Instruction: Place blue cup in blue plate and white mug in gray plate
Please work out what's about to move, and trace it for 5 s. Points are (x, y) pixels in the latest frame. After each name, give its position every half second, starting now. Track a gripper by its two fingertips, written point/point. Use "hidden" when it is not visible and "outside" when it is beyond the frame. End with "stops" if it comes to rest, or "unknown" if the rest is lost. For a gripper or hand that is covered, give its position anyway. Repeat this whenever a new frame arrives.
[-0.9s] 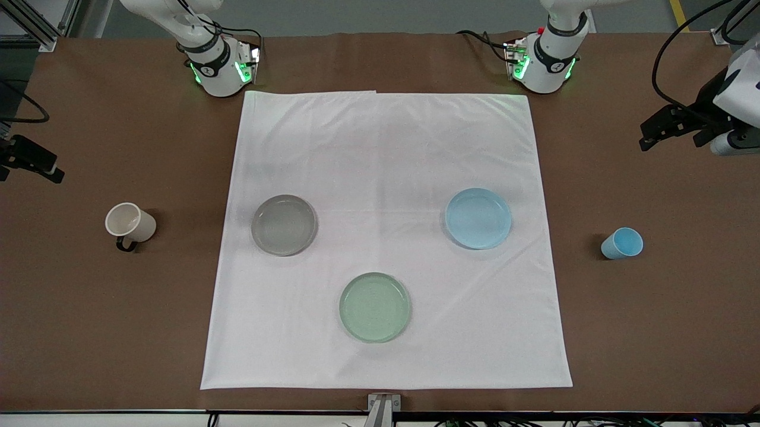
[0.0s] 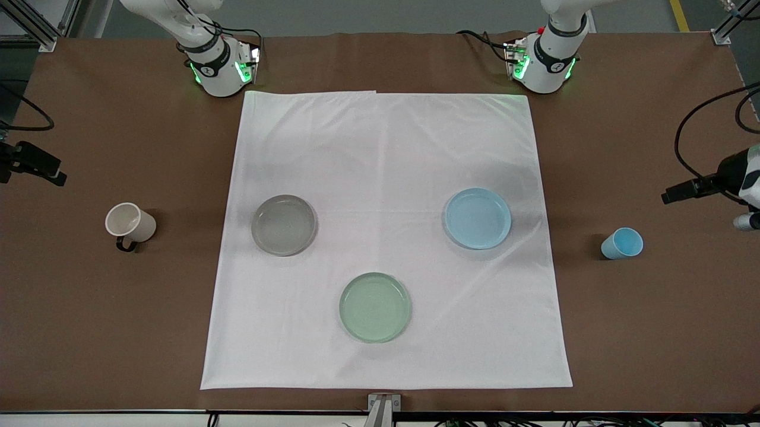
blue cup: (622, 243) (622, 243) (622, 243) (622, 243) (618, 242) (567, 227) (501, 217) (481, 213) stops
white mug with black handle: (131, 224) (131, 224) (131, 224) (131, 224) (131, 224) (129, 223) (129, 223) (134, 221) (142, 218) (149, 215) (221, 205)
robot's left gripper: (665, 200)/(705, 191) (628, 237)/(659, 230) (625, 238)/(652, 232) (624, 238)/(638, 235) (631, 242)/(632, 242) (573, 223)/(574, 223) (501, 209)/(503, 209) (482, 214)/(495, 207) (528, 250)/(559, 232) (624, 243)/(668, 232) (641, 189)/(693, 180)
robot's right gripper: (12, 179)/(64, 182) (34, 217)/(76, 222) (71, 238)/(106, 242) (95, 243)/(127, 247) (107, 239)/(131, 240) (114, 239)/(129, 240) (114, 242)/(126, 243) (116, 242)/(124, 242) (119, 243)/(125, 243) (138, 239)/(146, 237) (222, 228)/(229, 228)

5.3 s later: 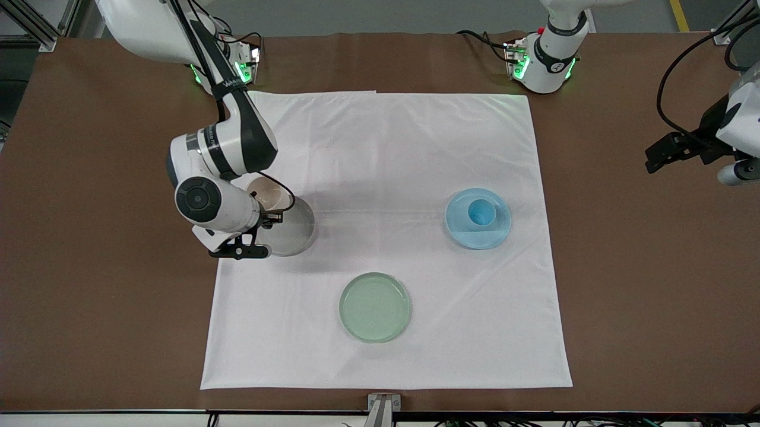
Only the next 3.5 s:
white mug with black handle: (268, 198) (276, 208) (281, 214) stops
robot's left gripper: (649, 169)/(699, 161) (638, 151)/(687, 145) (617, 141)/(666, 137) (623, 137)/(673, 133) (626, 138)/(675, 134) (624, 144)/(674, 141) stops
robot's right gripper: (260, 220)/(267, 220) (270, 231)/(277, 232) (274, 235)/(281, 235) (271, 235)/(284, 235) (226, 189)/(264, 192) (130, 135)/(174, 140) (72, 139)/(115, 142) (44, 146)/(89, 149)

